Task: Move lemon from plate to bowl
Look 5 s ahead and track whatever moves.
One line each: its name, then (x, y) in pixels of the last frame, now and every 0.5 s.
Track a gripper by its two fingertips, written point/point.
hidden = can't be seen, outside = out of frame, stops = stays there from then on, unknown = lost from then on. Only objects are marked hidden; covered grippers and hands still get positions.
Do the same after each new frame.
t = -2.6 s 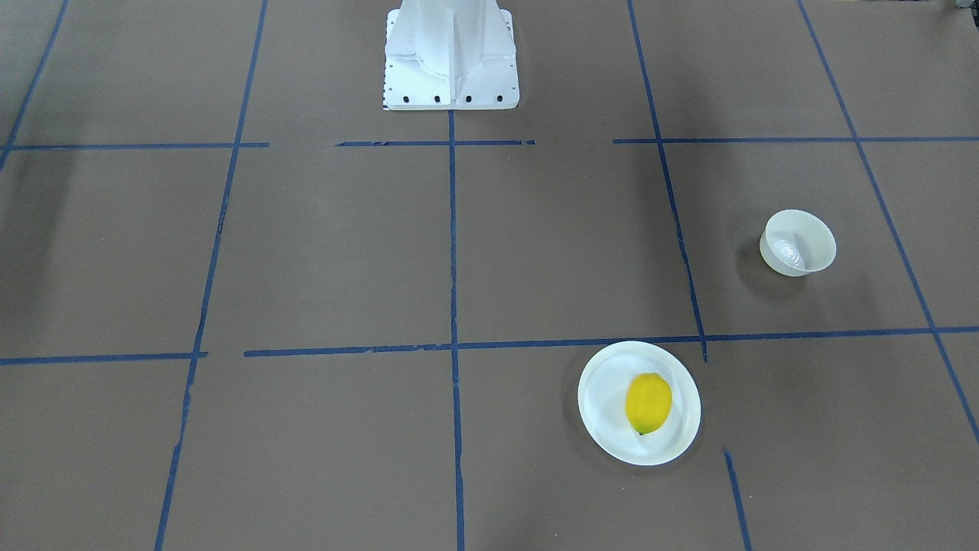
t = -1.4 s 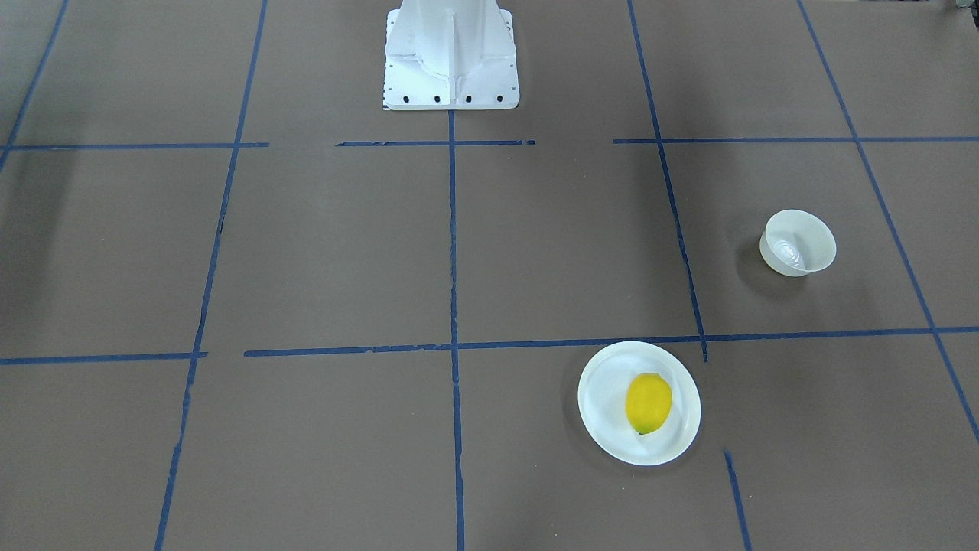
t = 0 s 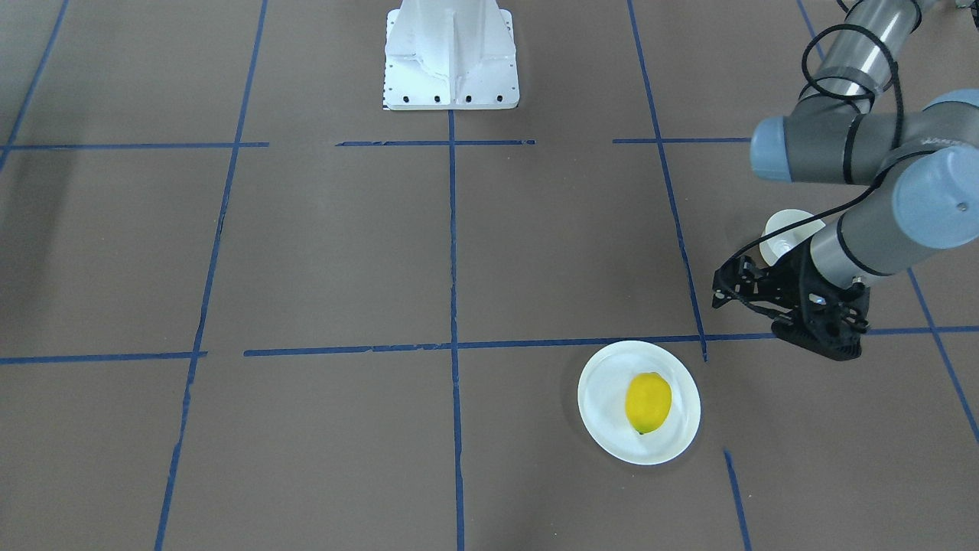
yellow lemon: (649, 403) (649, 403) (649, 403) (659, 394) (677, 379) (695, 364) (760, 301) (818, 243) (832, 229) (822, 233) (811, 237)
robot's left gripper: (776, 323)/(719, 299) (716, 379)/(659, 361) (690, 401)/(633, 384) (678, 415)/(624, 399) (668, 416)/(617, 402) (680, 393)/(642, 383) (756, 305)/(720, 295) (837, 235)/(801, 234) (831, 233)/(796, 231) (816, 239)/(781, 236) (816, 240)/(780, 237)

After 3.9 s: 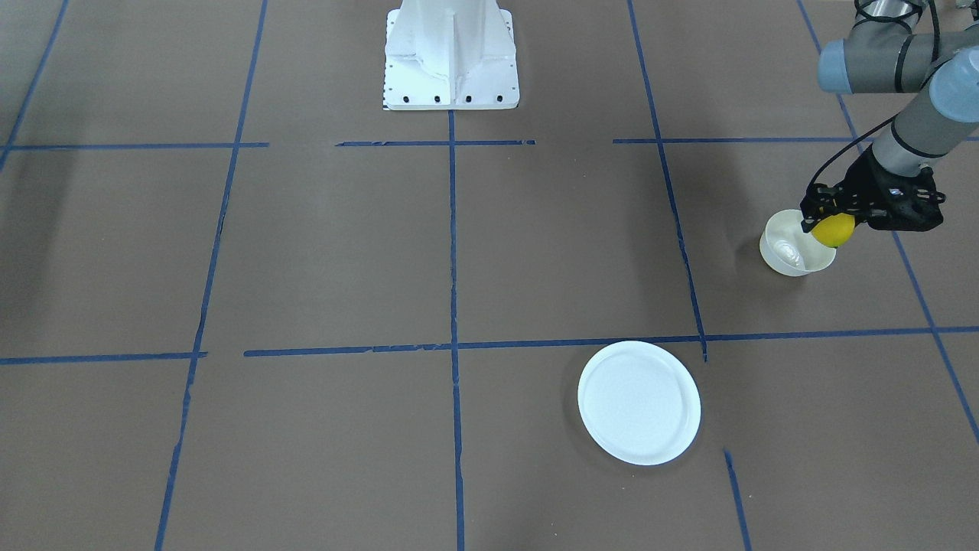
yellow lemon: (834, 228) (823, 232) (812, 237) (797, 240) stops
robot's left gripper: (834, 232)/(799, 230) (816, 238)/(781, 235) (816, 240)/(780, 237) (823, 239)/(776, 234) (869, 211)/(816, 201) outside/(952, 159) outside outside stops

